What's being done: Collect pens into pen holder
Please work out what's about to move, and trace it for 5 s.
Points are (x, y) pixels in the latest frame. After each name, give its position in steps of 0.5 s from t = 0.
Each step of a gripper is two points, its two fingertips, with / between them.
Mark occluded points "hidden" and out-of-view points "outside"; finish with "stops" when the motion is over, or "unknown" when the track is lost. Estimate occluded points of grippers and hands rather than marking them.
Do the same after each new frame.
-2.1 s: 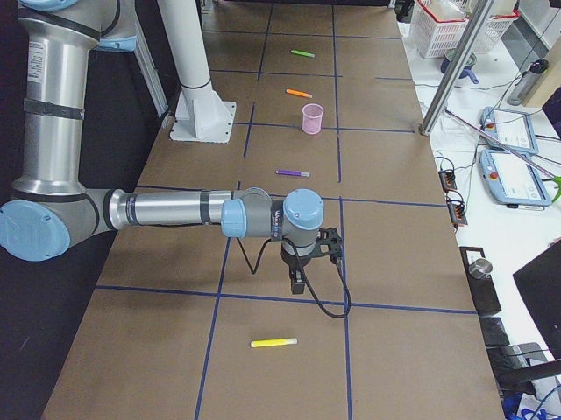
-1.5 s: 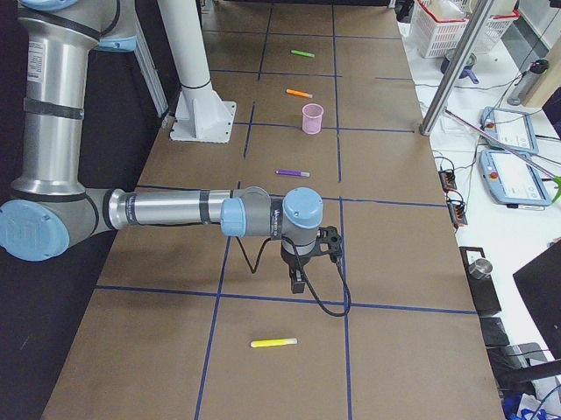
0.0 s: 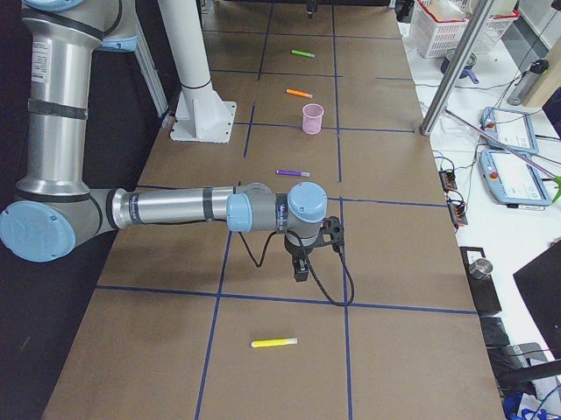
robot's left gripper: (315, 17)/(310, 23) (315, 39)/(309, 45) (312, 48)/(306, 54) (309, 50)/(304, 56) (309, 52)/(305, 57) (310, 51)/(306, 57) (311, 52)/(307, 58) stops

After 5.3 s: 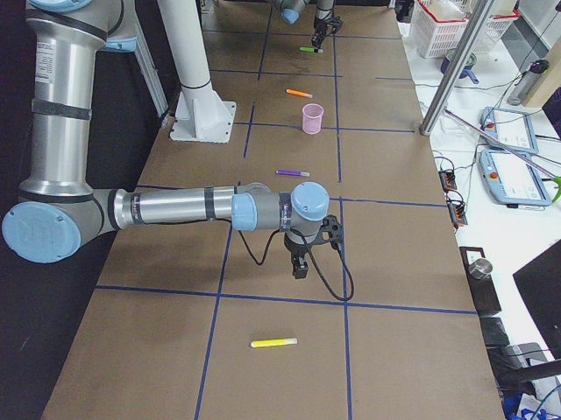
green pen: (311, 50) (320, 48) (322, 58) (323, 69) (325, 79) (321, 95) (315, 111) (314, 115) stops
robot's left gripper: (317, 53)/(315, 54) (328, 50)/(326, 51) (332, 56)/(330, 57) (336, 67)/(333, 69) (329, 80)/(326, 82) (326, 89)/(324, 92) (326, 93)/(323, 98) (332, 86)/(325, 96) (342, 77)/(336, 85) (343, 68)/(335, 76) (342, 67)/(335, 76)
robot's right gripper: (291, 245)/(296, 273) (291, 244)/(296, 272) (292, 243)/(298, 271) (293, 242)/(299, 269) (296, 239)/(303, 266) (297, 245)/(305, 271) (297, 246)/(304, 272) (295, 255)/(301, 282) (292, 291)/(295, 322) (282, 313)/(282, 345) (291, 317)/(290, 349)

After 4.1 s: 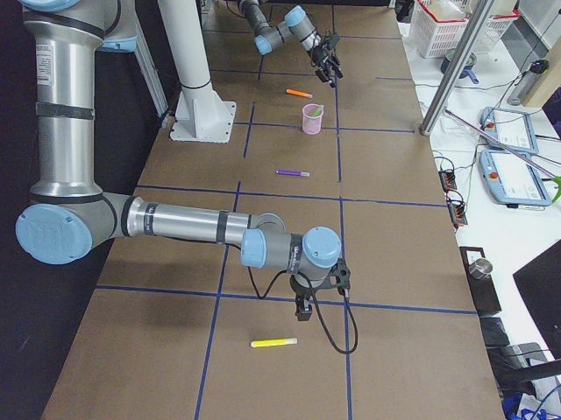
yellow pen: (273, 343) (273, 343) (273, 343) (273, 343) (273, 343) (273, 343) (273, 343) (273, 343) (273, 342) (282, 326) (300, 290)
robot's right gripper: (289, 298)/(291, 329) (283, 314)/(283, 346) (291, 317)/(290, 349) (287, 316)/(286, 346) (284, 318)/(283, 347) (283, 323)/(282, 348) (281, 325)/(280, 349) (279, 329)/(279, 348) (278, 334)/(277, 348) (279, 336)/(279, 342) (297, 316)/(298, 322)

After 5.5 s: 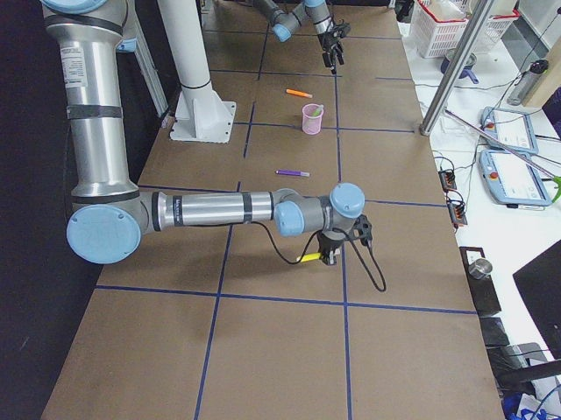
yellow pen: (317, 255) (322, 190) (323, 132) (318, 101) (320, 100) (322, 98) (322, 100) (315, 114) stops
robot's left gripper: (342, 67)/(334, 75) (342, 67)/(334, 75) (341, 67)/(334, 76) (341, 67)/(334, 76) (341, 67)/(334, 76) (341, 67)/(334, 76) (341, 67)/(334, 76) (341, 67)/(334, 76) (338, 70)/(332, 78) (327, 71)/(321, 80) (314, 79)/(307, 88)
robot's right gripper: (321, 257)/(322, 262) (328, 178)/(329, 182) (324, 117)/(324, 121) (319, 99)/(319, 102) (320, 93)/(319, 96) (326, 93)/(325, 97) (324, 96)/(324, 99) (322, 97)/(322, 103) (322, 89)/(320, 106) (322, 89)/(320, 107) (332, 94)/(329, 112)

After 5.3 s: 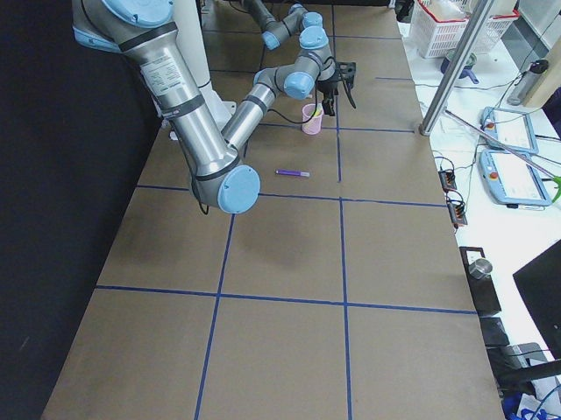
robot's left gripper: (310, 82)/(302, 91) (311, 86)/(301, 94) (307, 89)/(300, 96) (305, 90)/(298, 97) (305, 91)/(298, 98) (304, 92)/(299, 98) (304, 93)/(299, 98) (303, 95)/(300, 97) (306, 91)/(305, 93) (316, 86)/(315, 87) (329, 85)/(328, 86)

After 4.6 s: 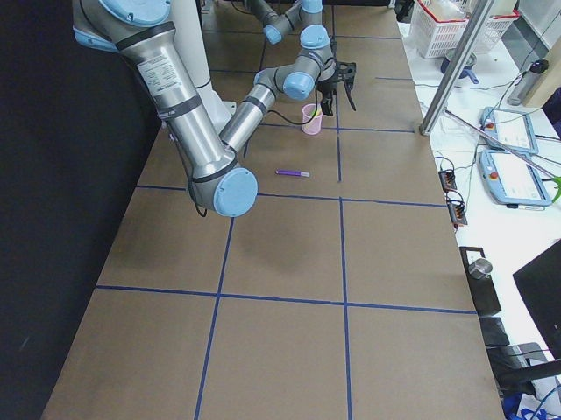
robot's left gripper: (321, 84)/(319, 85) (328, 87)/(327, 88) (329, 93)/(328, 94) (330, 94)/(328, 97) (329, 89)/(325, 95) (333, 84)/(329, 89) stops
robot's right gripper: (334, 95)/(330, 115) (333, 96)/(329, 116) (332, 98)/(329, 117) (332, 99)/(329, 118) (330, 102)/(327, 122) (322, 106)/(319, 125) (311, 120)/(307, 137) (304, 142)/(301, 158) (304, 157)/(301, 172) (301, 161)/(299, 174) (296, 163)/(293, 174)

